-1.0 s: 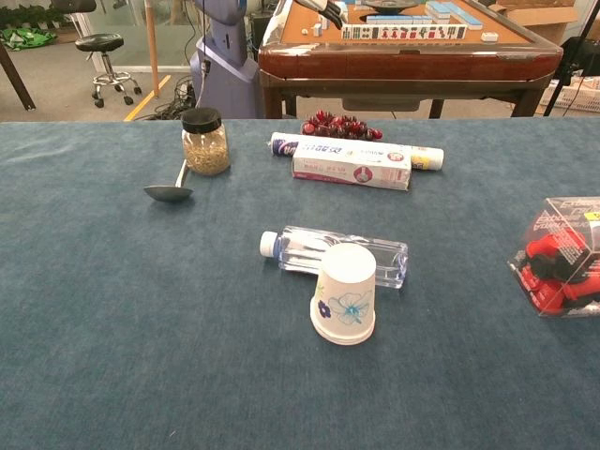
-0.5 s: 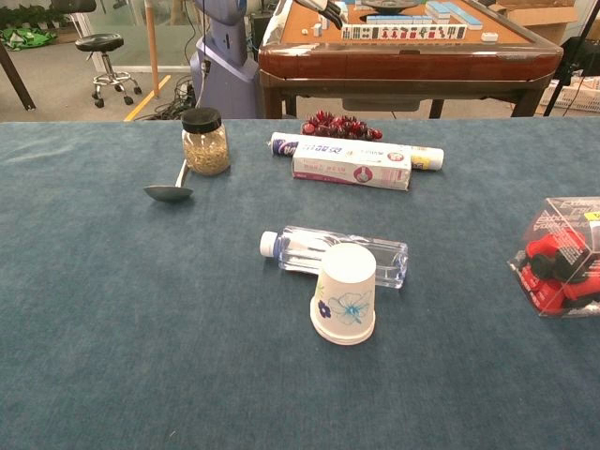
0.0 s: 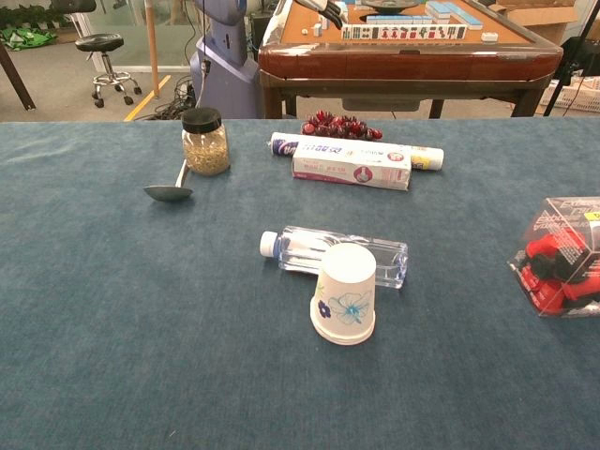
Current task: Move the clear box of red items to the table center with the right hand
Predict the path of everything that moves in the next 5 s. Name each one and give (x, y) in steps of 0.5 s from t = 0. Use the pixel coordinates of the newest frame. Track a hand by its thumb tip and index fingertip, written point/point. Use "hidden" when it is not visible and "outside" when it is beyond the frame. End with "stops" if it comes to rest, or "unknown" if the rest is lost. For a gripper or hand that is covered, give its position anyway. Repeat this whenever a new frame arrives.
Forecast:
clear box of red items: (572, 257) (572, 257) (547, 241) (523, 228) (491, 215) (454, 204) (416, 196) (378, 193) (357, 191) stops
right robot hand: outside (598, 270)/(596, 143) (598, 252)/(547, 141) (565, 240)/(512, 137) (531, 219)/(481, 123) (490, 206)/(443, 117) (449, 196)/(405, 112) (410, 190)/(367, 108) (402, 183)/(357, 99) (422, 177)/(376, 88) outside

